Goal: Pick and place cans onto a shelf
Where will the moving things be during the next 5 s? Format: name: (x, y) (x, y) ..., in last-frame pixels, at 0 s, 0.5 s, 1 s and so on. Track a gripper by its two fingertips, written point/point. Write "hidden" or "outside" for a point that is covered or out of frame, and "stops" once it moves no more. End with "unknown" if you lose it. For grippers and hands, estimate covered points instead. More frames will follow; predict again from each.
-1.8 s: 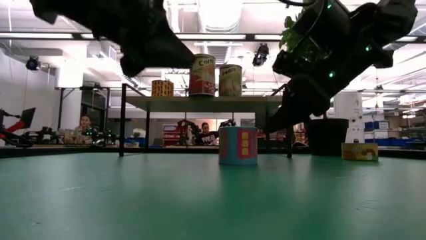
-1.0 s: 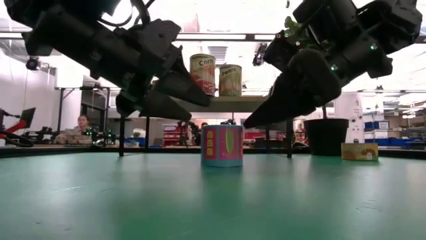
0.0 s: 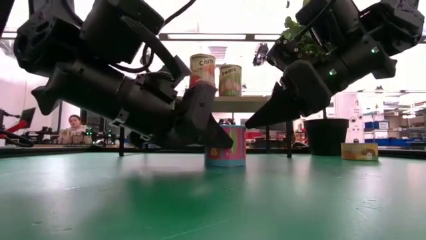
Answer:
blue and pink can: (225, 146) (220, 144) (219, 142) (210, 101) (169, 58) (157, 72) (159, 80) (160, 84) stops
robot's left gripper: (207, 146)/(230, 141) (208, 142)/(232, 138) (208, 140)/(228, 138) (202, 100)/(222, 93) (157, 56)/(173, 49) (148, 74)/(164, 70) (150, 86)/(167, 83) (150, 84)/(168, 82) (150, 86)/(168, 83) (151, 87)/(169, 83) (146, 90)/(168, 85)
robot's right gripper: (246, 126)/(247, 126) (243, 151)/(243, 151) (241, 148)/(241, 148) (254, 109)/(254, 109) (262, 42)/(262, 43) (265, 30)/(265, 31) (265, 32)/(265, 33) (267, 36)/(267, 37) stops

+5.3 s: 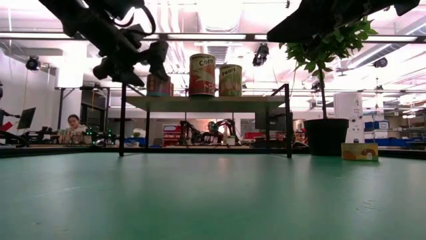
short yellow can: (360, 151) (360, 151) (360, 151) (360, 151) (365, 146) (363, 151) (362, 153) (359, 153) (354, 150) (335, 123) (285, 61)
robot's left gripper: (145, 85)/(167, 79) (141, 57)/(160, 47) (143, 25)/(156, 11) (144, 24)/(157, 13) (143, 25)/(157, 14) (143, 25)/(157, 14) (143, 26)/(157, 15) stops
robot's right gripper: (267, 37)/(267, 38) (304, 82)/(304, 83) (350, 118)/(351, 118) (347, 123)/(364, 124) (348, 145)/(371, 143) (339, 139)/(360, 140) (356, 141)/(375, 142) (359, 140)/(376, 144) (344, 155)/(361, 155) (330, 132)/(345, 138) (272, 53)/(284, 67)

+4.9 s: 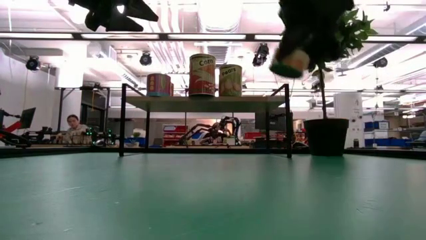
short yellow can: (290, 63) (268, 56) (265, 79) (262, 87) (260, 91) stops
robot's left gripper: (143, 28)/(157, 18) (143, 28)/(156, 18) (143, 27)/(156, 18) (143, 27)/(156, 18) (143, 27)/(156, 18) (152, 19)/(159, 10) (165, 36)/(165, 36) (161, 75)/(161, 75) (159, 78)/(159, 78) (163, 70)/(163, 70) (161, 84)/(161, 84)
robot's right gripper: (280, 63)/(292, 77) (260, 58)/(269, 61) (262, 83)/(266, 82) (256, 93)/(261, 92) (253, 75)/(259, 75) (266, 29)/(264, 35) (279, 12)/(277, 15) (287, 18)/(286, 19) stops

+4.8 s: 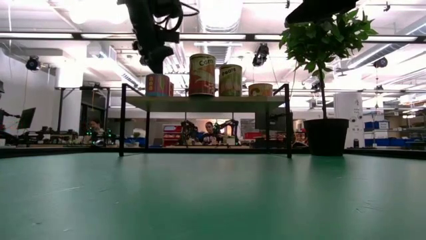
robot's left gripper: (162, 79)/(162, 79) (161, 86)/(161, 86) (163, 73)/(163, 73) (160, 77)/(160, 77) (161, 77)/(161, 77) (163, 65)/(163, 65) outside (125, 9)/(125, 9) (105, 21)/(105, 21) (99, 43)/(99, 43) (101, 49)/(101, 49)
robot's right gripper: (287, 20)/(287, 20) (287, 20)/(287, 20) (287, 20)/(287, 20) (287, 20)/(287, 20) (287, 20)/(287, 20) (287, 20)/(287, 20) (300, 8)/(300, 8) (332, 16)/(332, 16) (347, 27)/(346, 27) (344, 62)/(344, 62) (332, 72)/(332, 72)

